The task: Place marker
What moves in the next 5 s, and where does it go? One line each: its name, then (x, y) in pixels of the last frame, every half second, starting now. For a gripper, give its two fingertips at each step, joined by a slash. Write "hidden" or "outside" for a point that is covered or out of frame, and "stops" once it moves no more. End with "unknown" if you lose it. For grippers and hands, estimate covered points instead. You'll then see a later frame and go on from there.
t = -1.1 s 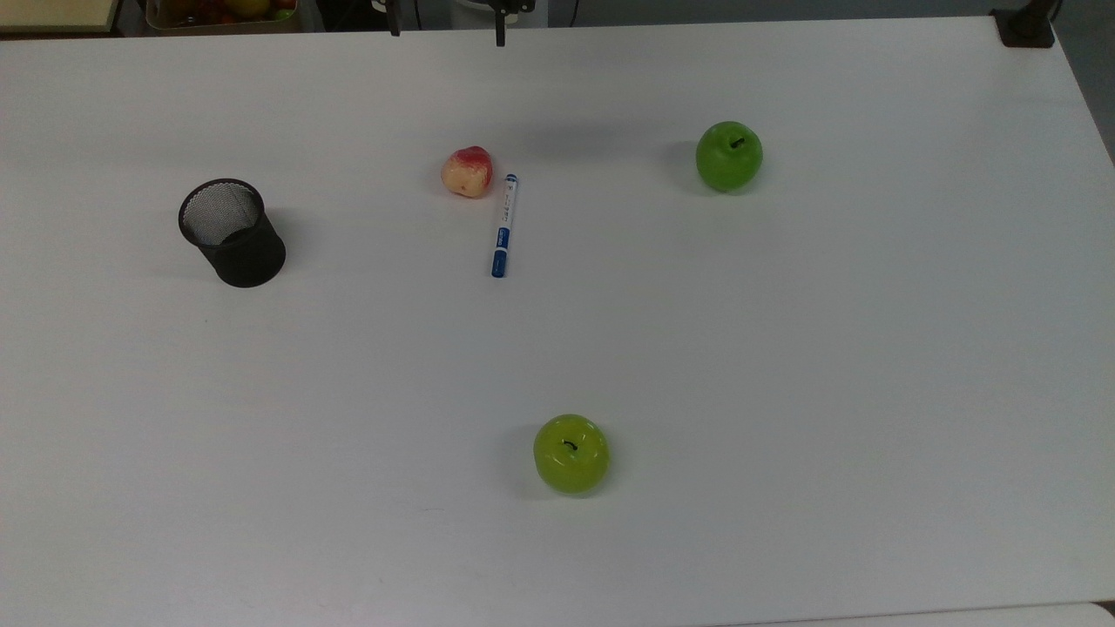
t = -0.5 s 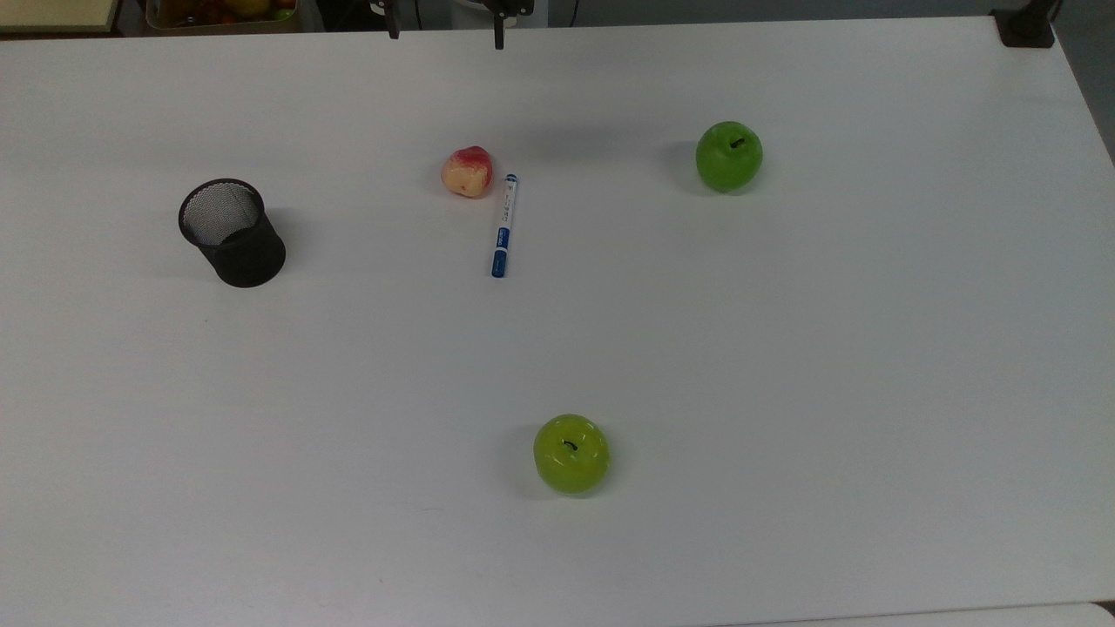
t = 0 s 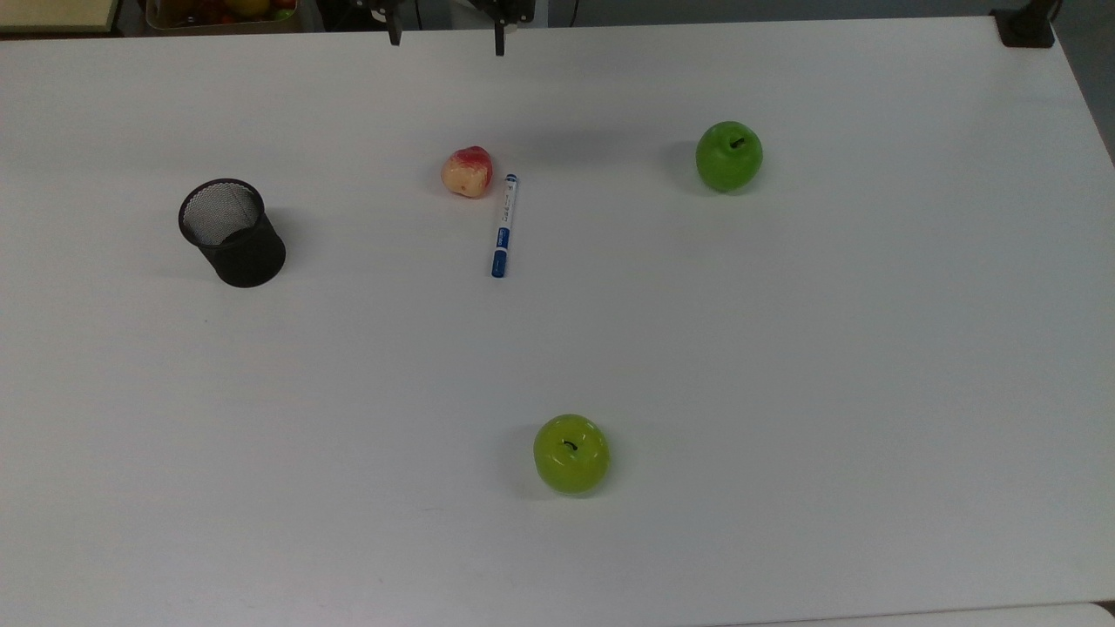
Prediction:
blue and white marker: (505, 225) (505, 225) (505, 225) (505, 225) (505, 225) (505, 225) (500, 225) (500, 225) (495, 195) (478, 147) (414, 134)
gripper: (400, 39)/(494, 47) (413, 103)/(502, 109) (432, 171)/(513, 176) (442, 221)/(517, 227) (458, 250)/(528, 255) (473, 260)/(521, 263) (491, 263)/(503, 264) (490, 263)/(503, 264) (483, 233)/(497, 234) (470, 177)/(485, 179) (398, 171)/(413, 174)

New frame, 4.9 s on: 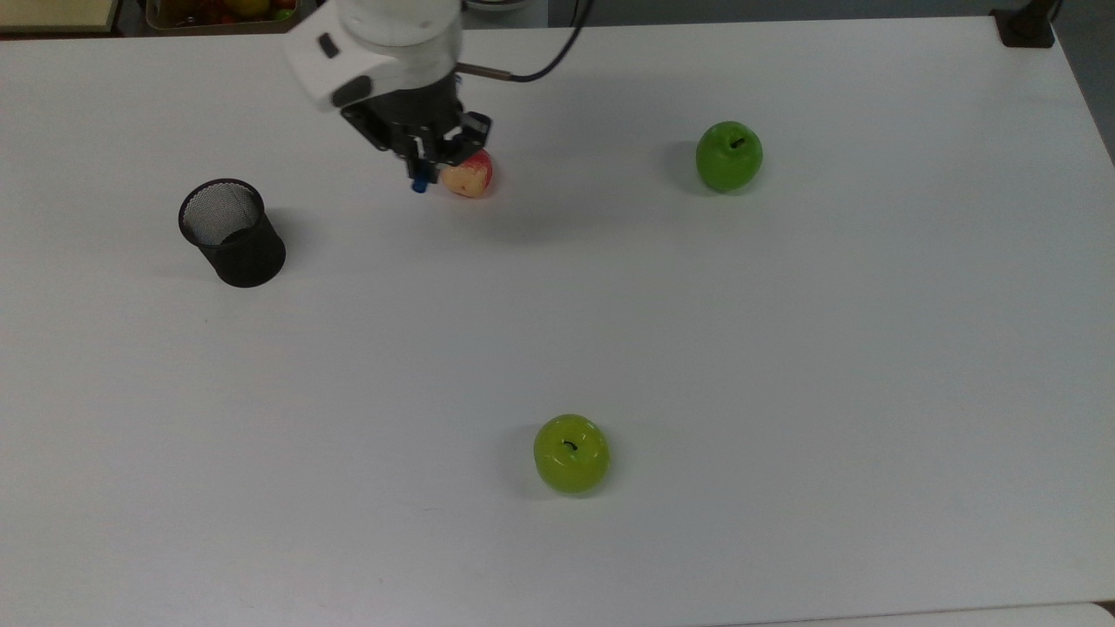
blue and white marker: (437, 134) (312, 147) (203, 188) (174, 214) (192, 227) (199, 230) (212, 230) stops
gripper: (420, 172)/(435, 175) (278, 182)/(293, 186) (167, 219)/(182, 224) (136, 241)/(151, 247) (156, 254)/(170, 259) (166, 258)/(180, 263) (157, 254)/(188, 265) (133, 236)/(211, 265) (167, 248)/(248, 273) (327, 178)/(420, 189) (400, 32)/(495, 37)

